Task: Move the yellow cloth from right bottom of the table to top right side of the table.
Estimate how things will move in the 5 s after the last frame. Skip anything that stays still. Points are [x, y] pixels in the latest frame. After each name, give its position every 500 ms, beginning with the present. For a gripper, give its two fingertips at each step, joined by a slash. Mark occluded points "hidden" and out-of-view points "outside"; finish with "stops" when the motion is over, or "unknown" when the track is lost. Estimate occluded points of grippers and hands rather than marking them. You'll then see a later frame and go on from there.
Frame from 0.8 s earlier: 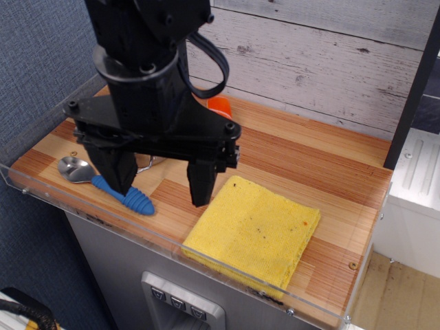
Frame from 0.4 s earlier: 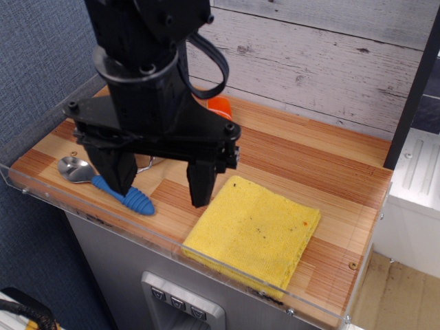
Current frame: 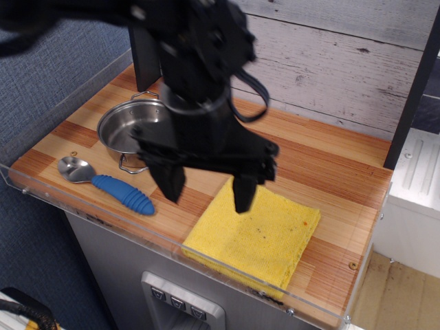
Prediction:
yellow folded cloth: [253, 234] [253, 234] [256, 226] [267, 200] [277, 178] [281, 165] [277, 161] [274, 160] stops
black robot gripper: [173, 201]/[241, 212] [210, 225]/[269, 238] [228, 220]/[279, 232] [240, 196]/[290, 207] [250, 174]/[298, 184] [255, 162]/[302, 171] [253, 144]/[301, 152] [240, 117]/[293, 124] [228, 114]/[288, 122] [241, 155]/[315, 168] [256, 186]/[339, 203]

